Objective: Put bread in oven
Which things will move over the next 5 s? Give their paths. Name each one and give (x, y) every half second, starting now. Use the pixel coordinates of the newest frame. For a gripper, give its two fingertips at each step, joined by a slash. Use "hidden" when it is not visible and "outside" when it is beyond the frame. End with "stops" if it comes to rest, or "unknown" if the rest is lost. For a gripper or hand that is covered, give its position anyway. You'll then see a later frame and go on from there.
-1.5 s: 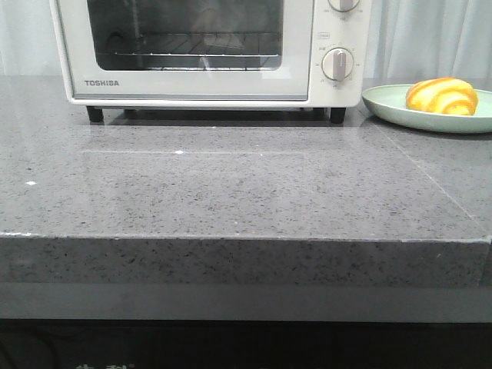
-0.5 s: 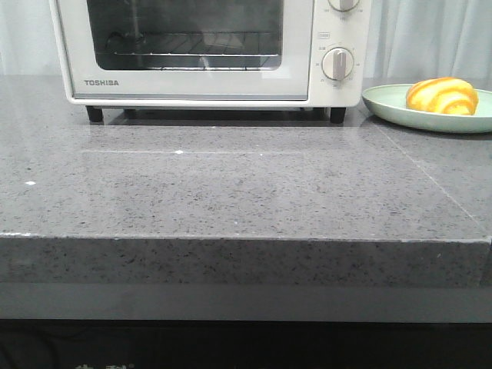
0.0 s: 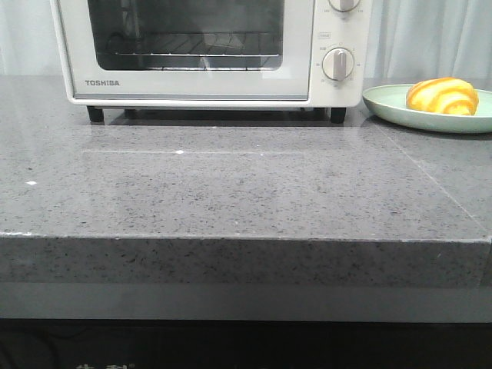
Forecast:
oven door with glass window: (185, 46) (185, 46) (185, 46) (185, 46) (185, 46) (185, 46) (185, 47) (183, 47) (178, 74) (174, 107) (172, 126)

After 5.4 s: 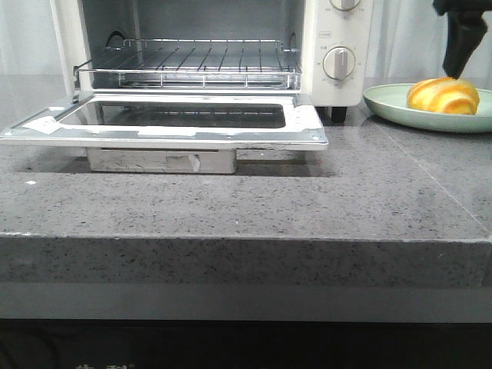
yellow croissant bread: (442, 97) (441, 96) (442, 91) (410, 52) (379, 13) (228, 10) (210, 23) (216, 37) (217, 46) stops
robot's right gripper: (446, 71)/outside (421, 117)/(464, 117) (430, 102)/(463, 102) (479, 36)/outside (375, 38)/(413, 35) (222, 32)/(258, 30) (204, 43)/(236, 36) (202, 59)/(244, 50) (231, 13)/(278, 6) outside outside

